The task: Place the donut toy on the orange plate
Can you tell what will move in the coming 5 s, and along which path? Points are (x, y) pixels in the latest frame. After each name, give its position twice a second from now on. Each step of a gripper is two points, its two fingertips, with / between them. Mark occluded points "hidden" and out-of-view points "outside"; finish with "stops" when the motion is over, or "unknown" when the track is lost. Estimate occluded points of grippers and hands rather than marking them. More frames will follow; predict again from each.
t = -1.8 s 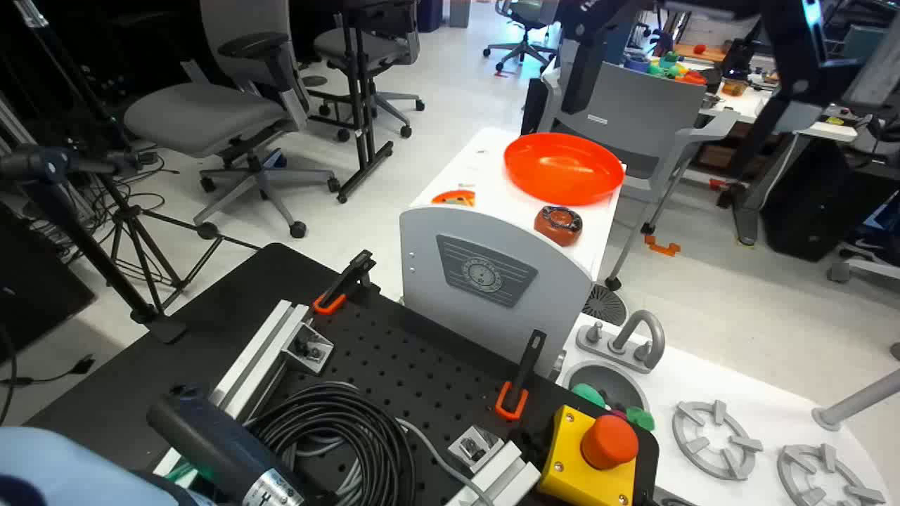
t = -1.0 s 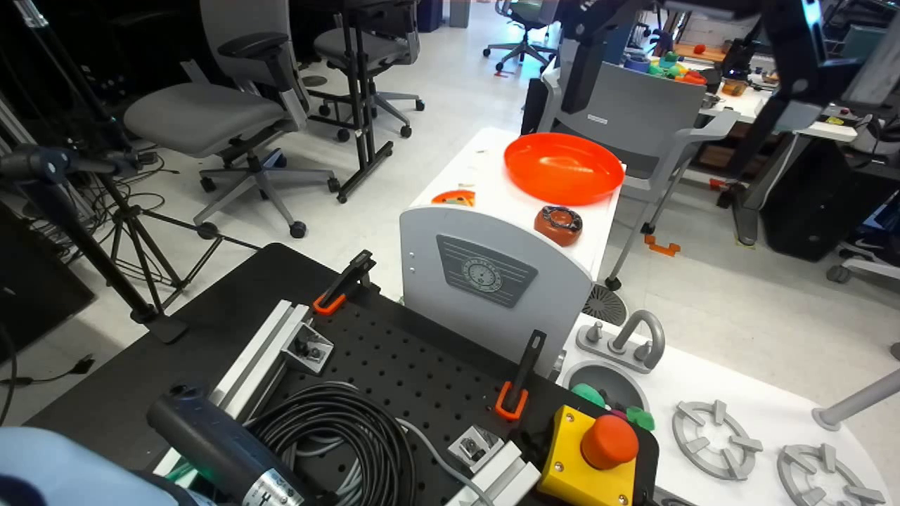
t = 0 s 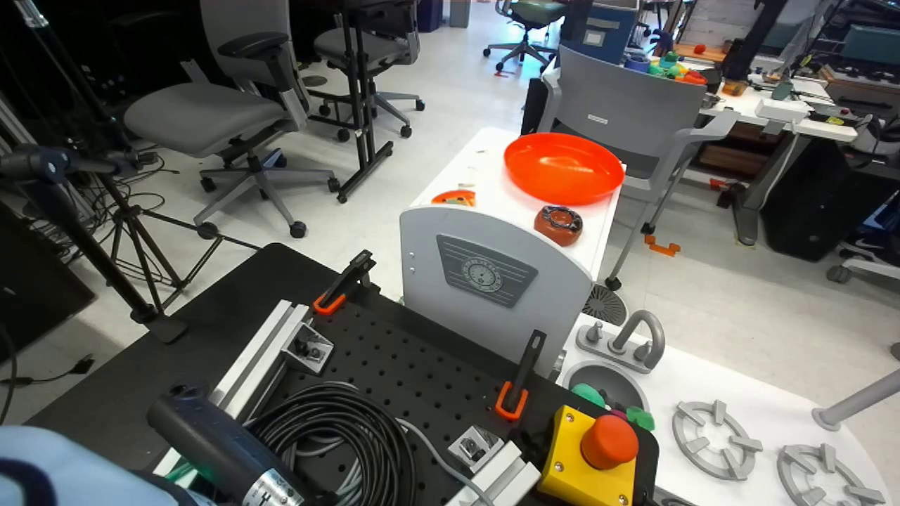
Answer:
gripper: (732, 76)/(581, 42) (711, 55)/(588, 24) (698, 77)/(588, 60) (674, 118)/(571, 100) (666, 129)/(568, 112) (646, 139)/(550, 121) (642, 155)/(549, 137) (643, 167)/(550, 149) (642, 172)/(549, 154) (631, 166)/(542, 144) (633, 160)/(549, 138)

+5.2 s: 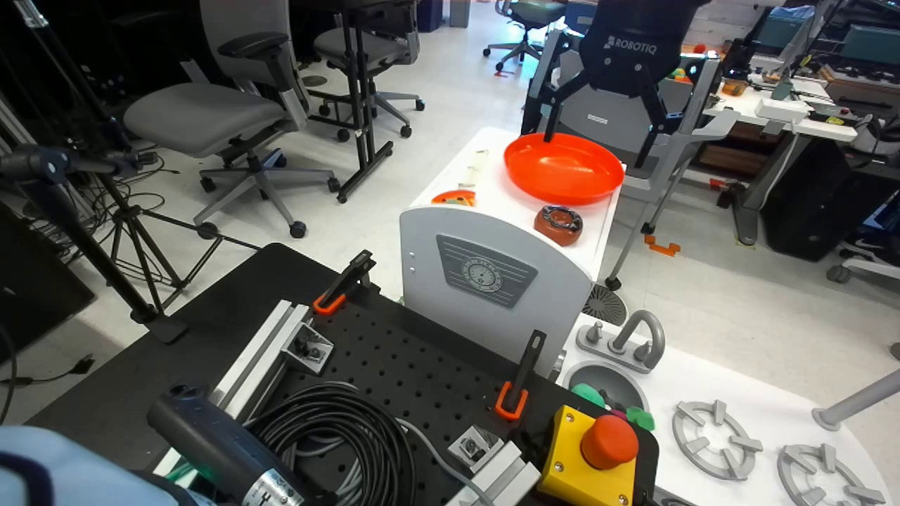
gripper: (634, 165)/(553, 143) (635, 176)/(559, 154) (616, 189)/(543, 167) (609, 205)/(538, 184) (604, 217)/(534, 195) (604, 226)/(536, 204) (603, 229)/(536, 208) (596, 231)/(528, 211) (595, 231)/(527, 211) (598, 232)/(531, 215) (585, 234)/(541, 223)

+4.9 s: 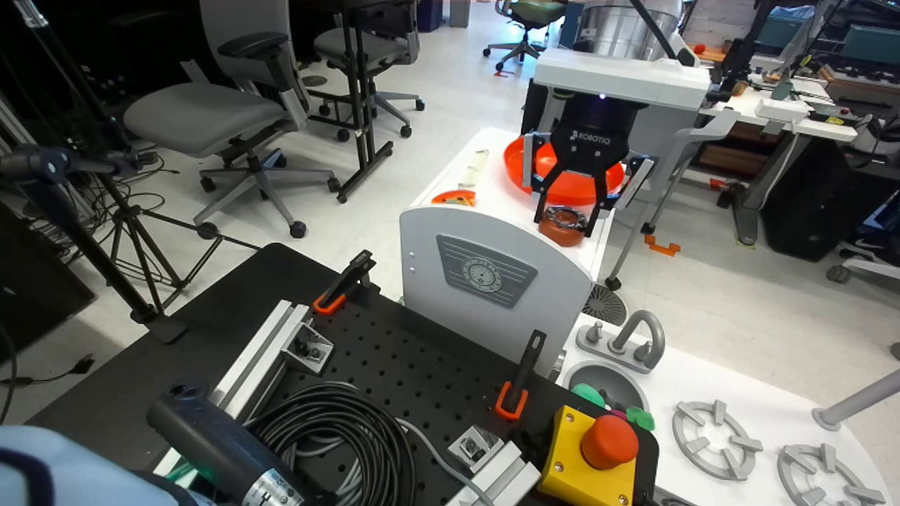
brown donut toy: (562, 226) (562, 226) (564, 223) (572, 210) (580, 190) (585, 164) (591, 132) (599, 117) (598, 126) (595, 134) (592, 145)
gripper: (585, 235)/(541, 223) (585, 234)/(541, 223) (586, 232)/(542, 221) (596, 218)/(550, 208) (605, 199)/(558, 189) (609, 170)/(562, 160) (614, 140)/(567, 130) (626, 118)/(580, 109) (620, 133)/(575, 123) (616, 142)/(571, 132) (615, 145)/(569, 134)

